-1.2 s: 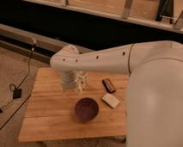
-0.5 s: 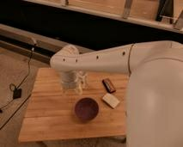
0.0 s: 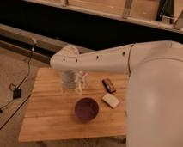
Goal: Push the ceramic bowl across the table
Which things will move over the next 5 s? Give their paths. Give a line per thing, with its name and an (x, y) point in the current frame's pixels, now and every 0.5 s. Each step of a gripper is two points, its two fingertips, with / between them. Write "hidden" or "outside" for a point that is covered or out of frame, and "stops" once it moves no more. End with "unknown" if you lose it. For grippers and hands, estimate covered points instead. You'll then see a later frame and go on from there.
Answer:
dark purple ceramic bowl: (87, 110) (87, 110) (87, 110) (87, 110) (87, 110) (87, 110) (87, 110) (87, 110) (87, 112) (87, 118) (89, 131)
robot's right gripper: (64, 97)/(82, 95) (64, 97)/(82, 95) (65, 96)/(83, 94) (78, 91)/(95, 91) (89, 90)/(105, 89) (89, 92)/(104, 88) (87, 94)/(101, 89) (87, 97)/(101, 92) (87, 101)/(101, 95) (86, 106)/(100, 100) (84, 116)/(100, 110)

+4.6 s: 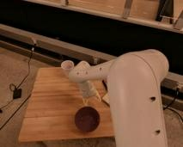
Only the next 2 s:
dark purple ceramic bowl: (87, 119) (89, 133) (91, 145) hidden hidden
robot's right gripper: (85, 107)/(100, 101) (84, 118)/(100, 113) (84, 130)/(100, 125) (85, 141)/(103, 137) (84, 141)/(102, 137)

